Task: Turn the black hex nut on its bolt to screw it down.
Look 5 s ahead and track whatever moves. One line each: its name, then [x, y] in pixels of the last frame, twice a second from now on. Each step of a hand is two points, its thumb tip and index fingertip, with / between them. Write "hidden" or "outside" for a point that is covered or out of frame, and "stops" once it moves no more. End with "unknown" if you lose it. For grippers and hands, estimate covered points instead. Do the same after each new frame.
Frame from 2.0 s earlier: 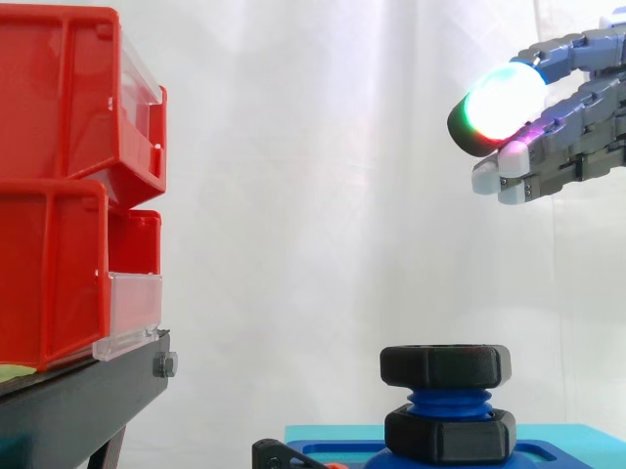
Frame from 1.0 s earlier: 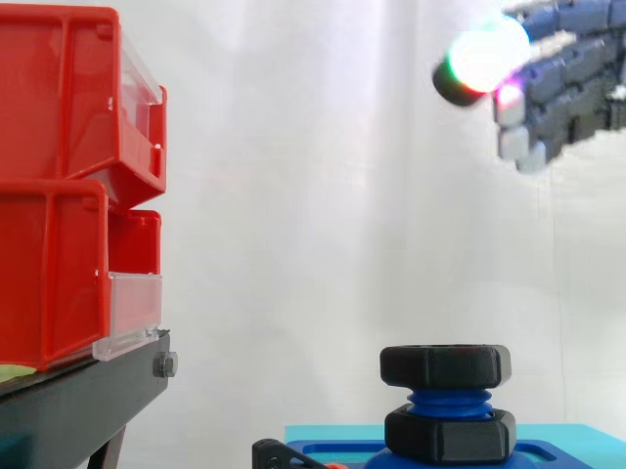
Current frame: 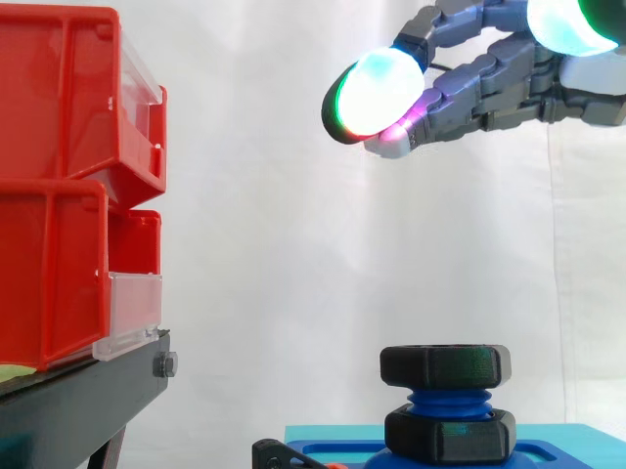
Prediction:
black hex nut: [445, 366] [445, 366] [445, 366] [445, 366] [445, 366] [445, 366] [445, 366] [445, 366] [448, 367] [456, 368] [459, 369]
five-fingered robot hand: [538, 20]/[356, 131] [510, 162]/[339, 218] [499, 318]/[331, 335] [581, 366]/[350, 405] [572, 267]/[336, 362] [552, 259]/[337, 374] [516, 326]/[347, 416] [491, 298]/[350, 388] [486, 283]/[368, 377] [494, 288]/[369, 370] [491, 287]/[367, 361]

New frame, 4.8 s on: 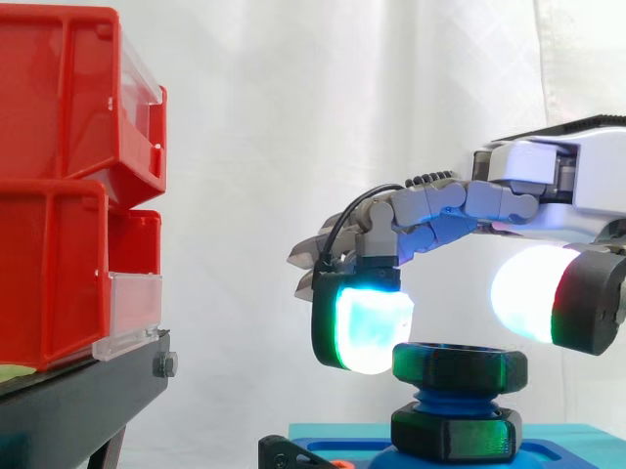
five-fingered robot hand: [499, 291]/[372, 366] [480, 281]/[360, 352] [461, 272]/[349, 337] [464, 291]/[348, 361] [483, 321]/[362, 395] [490, 335]/[368, 407] [487, 344]/[364, 410] [471, 328]/[365, 392] [456, 285]/[361, 352] [463, 264]/[356, 342] [487, 292]/[362, 376]

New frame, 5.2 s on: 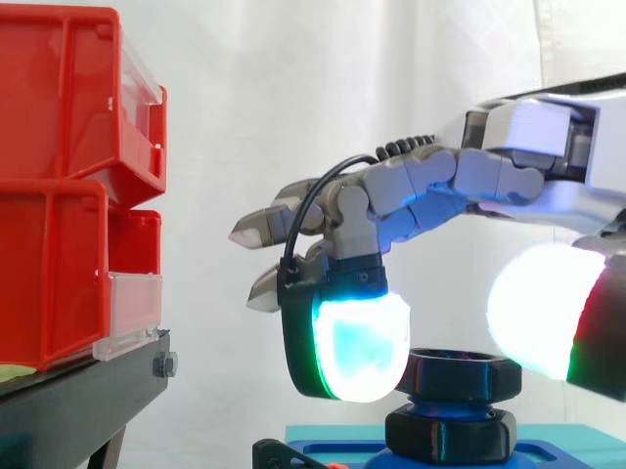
five-fingered robot hand: [497, 309]/[366, 394] [494, 332]/[372, 409] [483, 332]/[366, 400] [475, 309]/[362, 373] [472, 293]/[364, 357] [480, 332]/[347, 403] [487, 371]/[330, 448] [485, 377]/[334, 454] [480, 374]/[343, 450] [476, 364]/[348, 437] [472, 348]/[351, 419]

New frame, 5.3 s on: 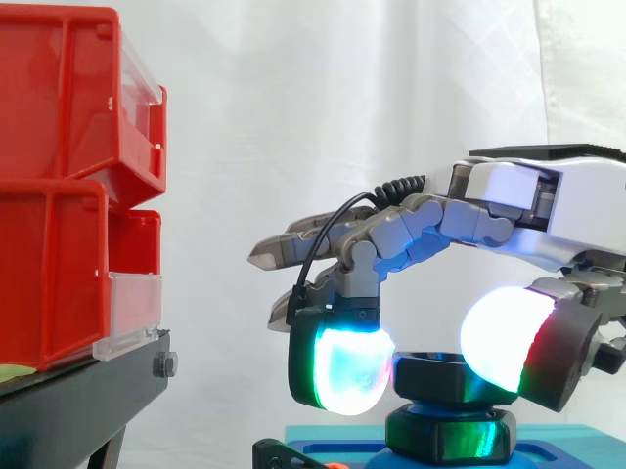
five-fingered robot hand: [469, 338]/[352, 407] [480, 324]/[370, 388] [465, 264]/[319, 345] [486, 258]/[326, 367] [509, 283]/[371, 396] [502, 288]/[381, 387] [494, 283]/[376, 369] [498, 270]/[384, 349] [514, 257]/[386, 358] [531, 265]/[386, 384] [539, 294]/[386, 413]

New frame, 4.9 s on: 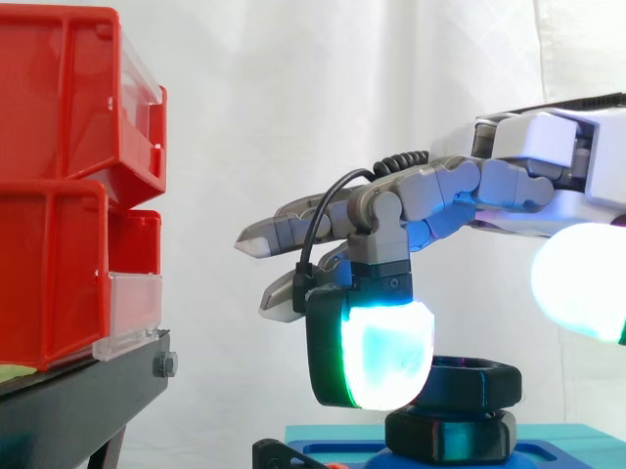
five-fingered robot hand: [541, 279]/[387, 402] [531, 352]/[379, 456] [520, 336]/[375, 429] [509, 320]/[370, 403] [499, 301]/[369, 376] [495, 274]/[380, 355] [486, 246]/[364, 361] [512, 317]/[378, 424] [515, 328]/[385, 430] [520, 328]/[395, 423] [516, 319]/[386, 399]

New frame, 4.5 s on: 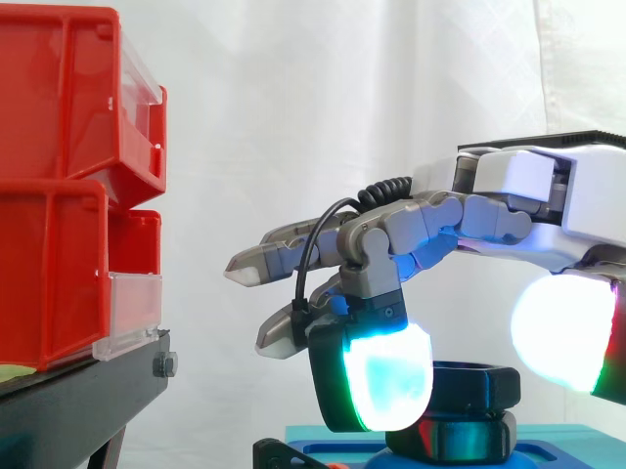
five-fingered robot hand: [520, 328]/[395, 423] [516, 319]/[386, 399] [512, 309]/[378, 374] [507, 252]/[360, 344] [503, 195]/[342, 315] [518, 260]/[362, 363] [533, 325]/[381, 412] [536, 359]/[390, 435] [522, 348]/[381, 417] [508, 337]/[373, 399] [500, 330]/[368, 389]

